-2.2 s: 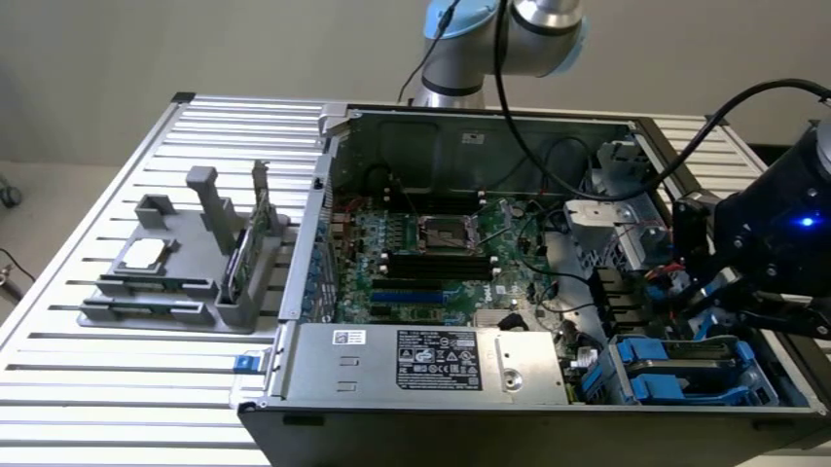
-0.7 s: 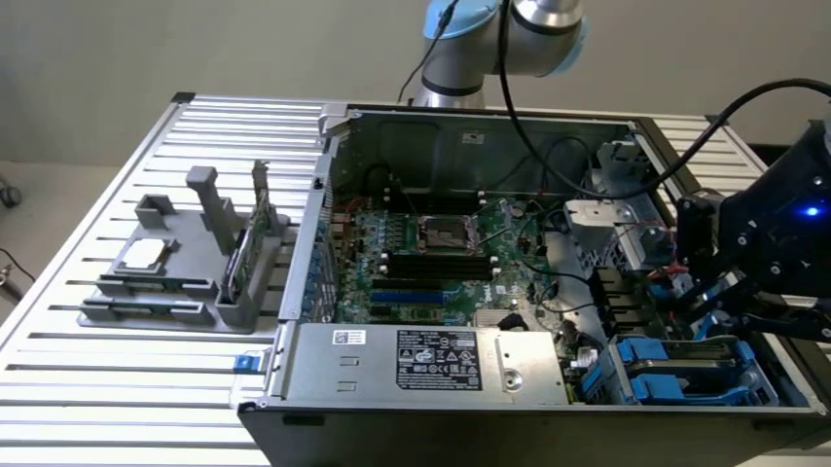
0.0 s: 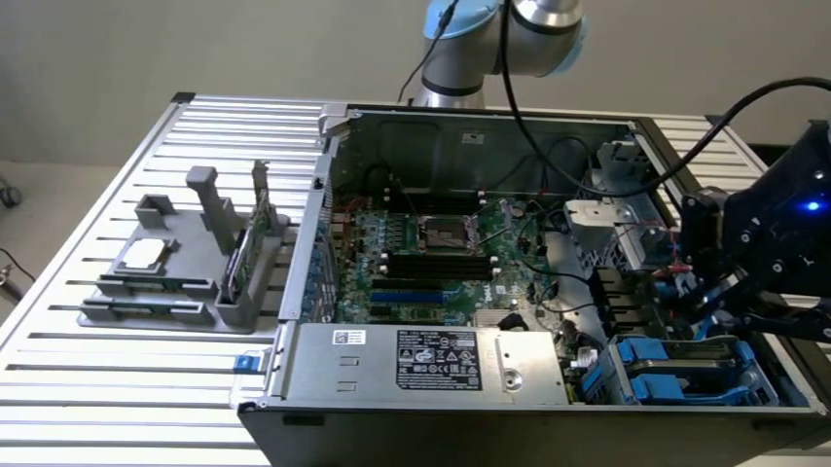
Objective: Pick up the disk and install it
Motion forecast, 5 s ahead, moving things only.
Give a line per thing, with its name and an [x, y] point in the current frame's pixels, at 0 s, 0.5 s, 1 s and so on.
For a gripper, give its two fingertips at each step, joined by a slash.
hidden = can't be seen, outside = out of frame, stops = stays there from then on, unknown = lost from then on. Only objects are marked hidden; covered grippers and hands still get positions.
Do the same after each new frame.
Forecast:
gripper: [694, 317]/[687, 309] [697, 323]/[690, 315] [700, 328]/[693, 320] [703, 332]/[696, 324] [704, 335]/[697, 327] [705, 336]/[698, 328] [705, 337]/[699, 329] [707, 338]/[701, 330] [711, 339]/[705, 331] [708, 339]/[703, 330] [717, 342]/[711, 333]

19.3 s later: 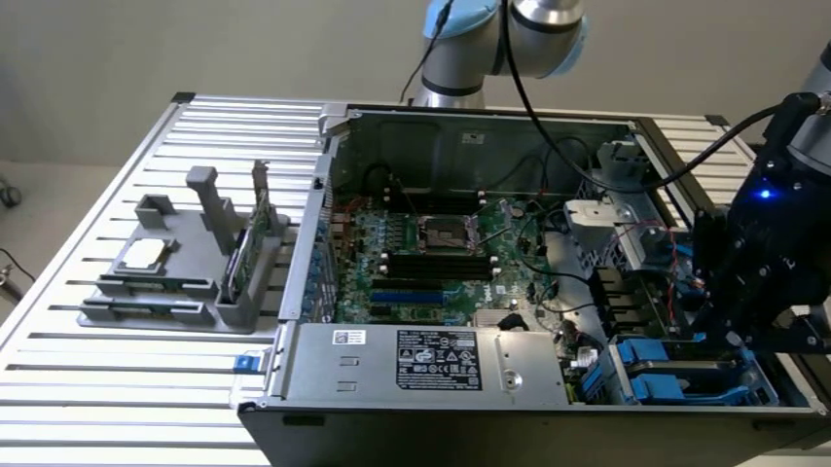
gripper: [716, 347]/[705, 330] [728, 337]/[716, 320] [741, 326]/[728, 309] [742, 319]/[729, 302] [735, 310]/[722, 293] [719, 306]/[707, 289] [710, 307]/[699, 290] [702, 310]/[692, 294] [697, 310]/[687, 294] stops

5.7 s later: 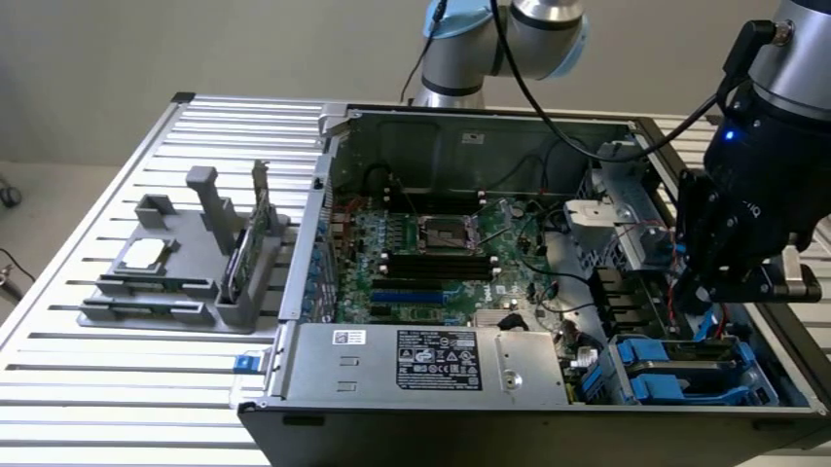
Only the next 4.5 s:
gripper: [689, 309]/[685, 302] [687, 309]/[684, 303] [684, 310]/[681, 304] [684, 313]/[681, 307] [686, 320]/[683, 314] [687, 329]/[683, 322] [687, 334]/[683, 327] stops

